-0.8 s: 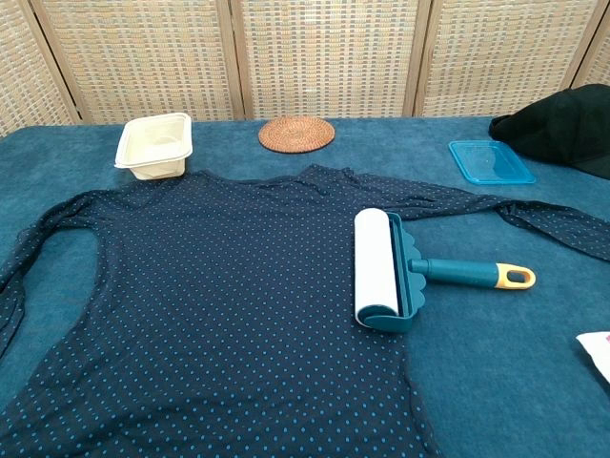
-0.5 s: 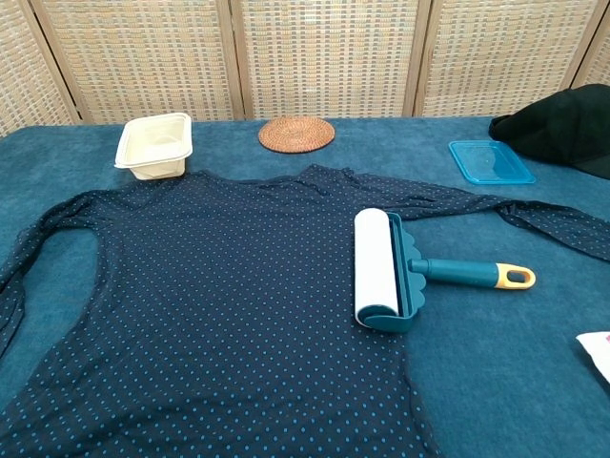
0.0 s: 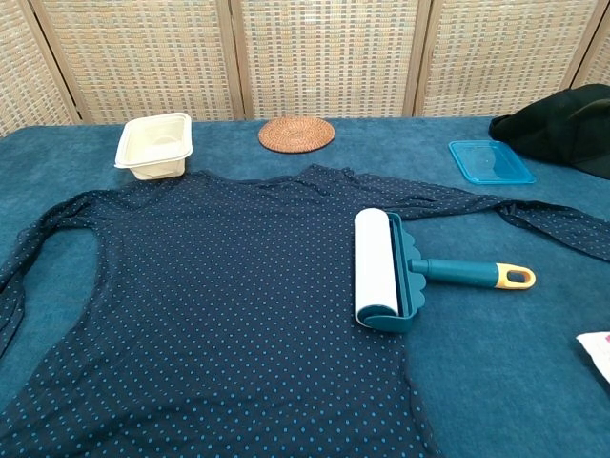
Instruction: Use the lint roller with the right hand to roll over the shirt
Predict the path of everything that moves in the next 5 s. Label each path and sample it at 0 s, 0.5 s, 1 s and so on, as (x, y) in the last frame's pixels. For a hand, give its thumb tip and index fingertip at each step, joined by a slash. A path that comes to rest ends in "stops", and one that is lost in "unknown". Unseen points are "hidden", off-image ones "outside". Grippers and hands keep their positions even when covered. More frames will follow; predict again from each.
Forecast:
teal lint roller with white roll: (412, 272) (412, 272) (412, 272) (412, 272) (399, 253) (373, 239) (297, 259) (314, 272) (407, 221) (336, 262) (272, 302)
right robot hand: outside (510, 262)/(472, 215) (465, 281)/(437, 244) (468, 288)/(442, 255) (453, 265)/(431, 235) (426, 243)/(405, 215) (353, 235)/(317, 216) (356, 246)/(324, 232) (452, 195)/(419, 184) (372, 234)/(341, 221) (305, 269)/(274, 258)

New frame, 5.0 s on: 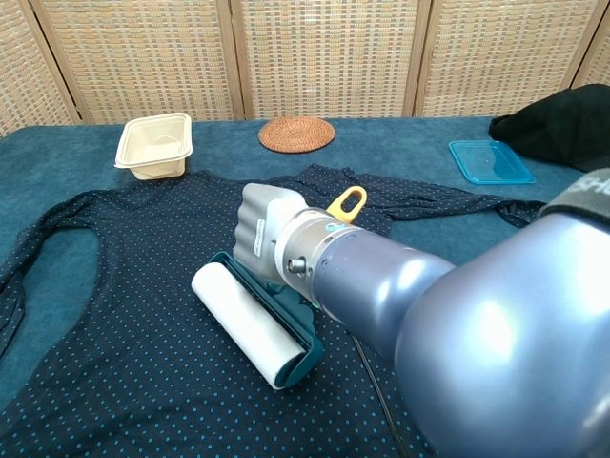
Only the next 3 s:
teal lint roller with white roll: (272, 302) (336, 269) (375, 250) (285, 308) (335, 275) (398, 248) (391, 260)
right robot hand: (305, 269)/(274, 258) (369, 239)/(339, 228) (408, 222)/(379, 211) (318, 278)/(288, 267) (368, 246)/(337, 236) (434, 220)/(402, 210) (503, 173)/(400, 104)

